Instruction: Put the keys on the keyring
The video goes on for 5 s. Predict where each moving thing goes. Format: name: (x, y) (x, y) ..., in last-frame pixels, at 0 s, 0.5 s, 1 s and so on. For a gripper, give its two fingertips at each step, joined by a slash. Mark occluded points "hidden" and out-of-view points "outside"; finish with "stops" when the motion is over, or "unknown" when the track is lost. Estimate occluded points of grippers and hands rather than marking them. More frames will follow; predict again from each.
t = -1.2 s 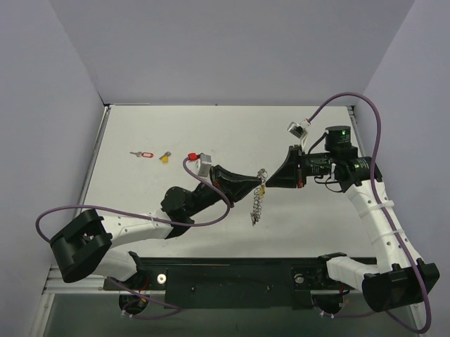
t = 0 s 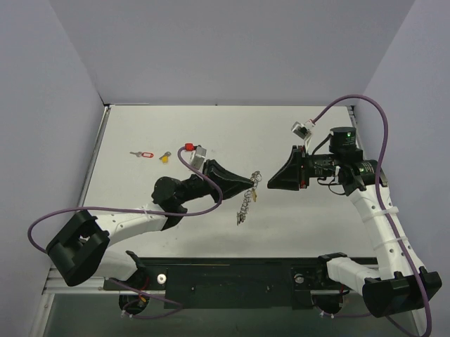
large metal keyring disc: (248, 196) (245, 196) (247, 194) (249, 188) (257, 196) (269, 191) (284, 173) (285, 176) (282, 181) stops
yellow-capped key: (254, 194) (250, 192) (252, 189) (251, 185) (260, 192) (274, 186) (287, 172) (283, 179) (278, 186) stops
robot's left gripper: (253, 182)/(253, 182) (246, 181)/(246, 181) (249, 174)/(249, 174) (250, 174)/(250, 174) (258, 186)/(258, 186) (272, 175)/(272, 175) (288, 153)/(288, 153) (264, 193)/(264, 193) (255, 180)/(267, 185) (182, 142)/(199, 147) (173, 164)/(190, 168)
robot's right gripper: (268, 185)/(268, 182) (275, 222)/(273, 204) (276, 222)/(272, 202) (276, 211)/(276, 193) (278, 200)/(281, 183) (296, 186)/(308, 179) (304, 180)/(317, 176) (304, 182)/(316, 178) (307, 186)/(321, 183) (317, 184)/(335, 181) (322, 172)/(345, 175)

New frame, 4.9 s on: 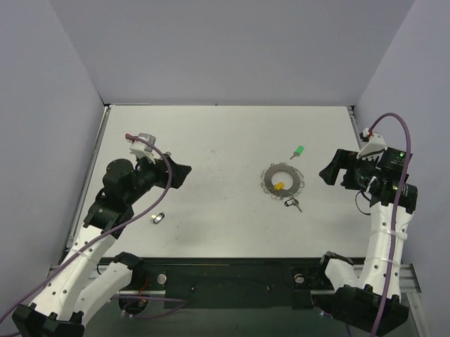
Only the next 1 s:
robot's left gripper: (173, 163)/(190, 167) (172, 166)/(189, 169) (164, 169)/(183, 173)
robot's right gripper: (321, 173)/(344, 176) (323, 165)/(346, 172) (325, 162)/(348, 170)

